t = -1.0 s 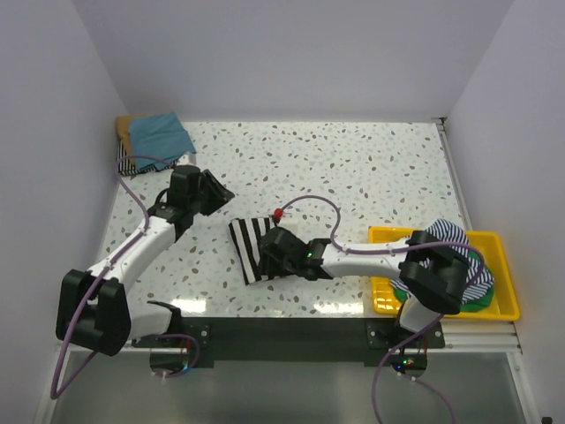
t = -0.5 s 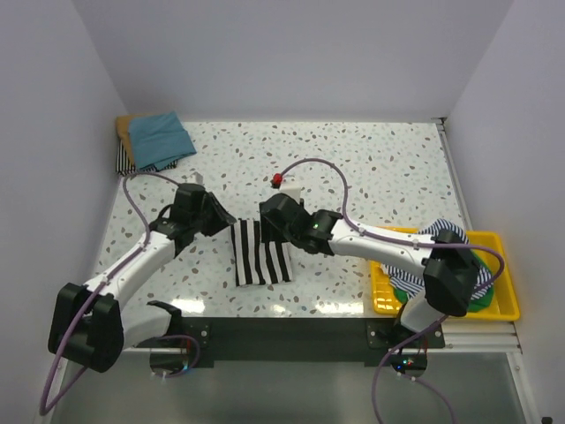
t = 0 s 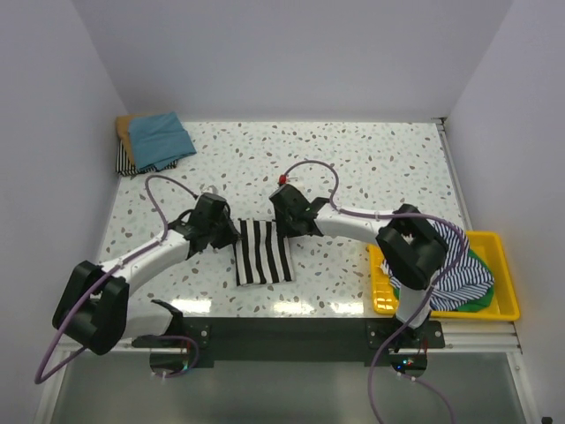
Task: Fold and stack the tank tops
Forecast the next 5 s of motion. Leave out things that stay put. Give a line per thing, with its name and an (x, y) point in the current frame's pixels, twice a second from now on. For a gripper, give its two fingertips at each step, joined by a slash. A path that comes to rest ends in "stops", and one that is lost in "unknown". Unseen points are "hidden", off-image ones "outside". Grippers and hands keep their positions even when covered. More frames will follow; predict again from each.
folded black-and-white wide-striped tank top: (262, 253) (265, 249) (264, 249) (262, 250) (262, 251) (262, 256) (266, 254) (267, 254) (272, 254) (274, 249) (264, 228)
robot's left gripper: (235, 239)/(240, 237) (237, 238)/(242, 236) (227, 221)/(236, 218) (217, 242)/(225, 237) (220, 244)/(230, 239) (227, 249)/(241, 243) (235, 249)/(249, 244) (239, 249)/(253, 244) (246, 248)/(261, 245) (255, 244)/(259, 243) (245, 220)/(246, 220)
robot's right gripper: (282, 232)/(294, 230) (291, 233)/(302, 232) (264, 249)/(274, 245) (243, 268)/(248, 265) (244, 273)/(245, 272) (239, 275)/(240, 275) (248, 272)/(249, 271) (264, 257)/(266, 256) (281, 260)/(282, 260) (282, 260)/(284, 259) (272, 227)/(285, 223)

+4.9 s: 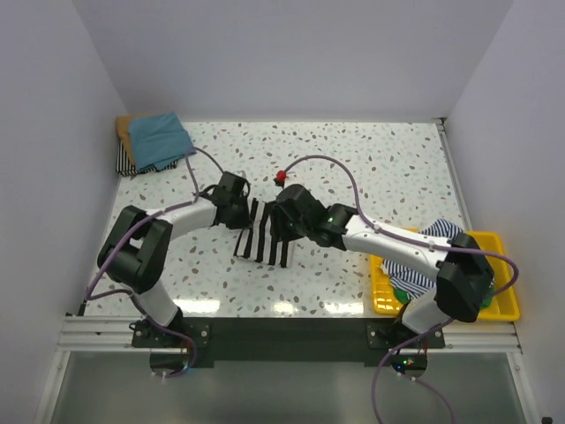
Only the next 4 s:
folded black-and-white wide-striped tank top: (267, 234) (238, 186) (213, 153) (198, 140) (180, 125) (169, 125) (162, 127) (159, 130) (158, 131)
robot's left gripper: (248, 225)/(249, 225) (215, 173)/(217, 173) (192, 149)/(194, 149) (179, 125)/(180, 125) (166, 114)/(168, 114) (153, 113)/(154, 113) (142, 122)/(143, 121) (122, 131)/(139, 118) (168, 122)/(189, 109)
robot's right gripper: (272, 232)/(284, 228) (279, 222)/(292, 218) (280, 223)/(292, 220) (280, 226)/(291, 222) (280, 225)/(290, 222) (278, 227)/(288, 224) (277, 228)/(287, 225) (279, 230)/(289, 227) (291, 218)/(304, 215)

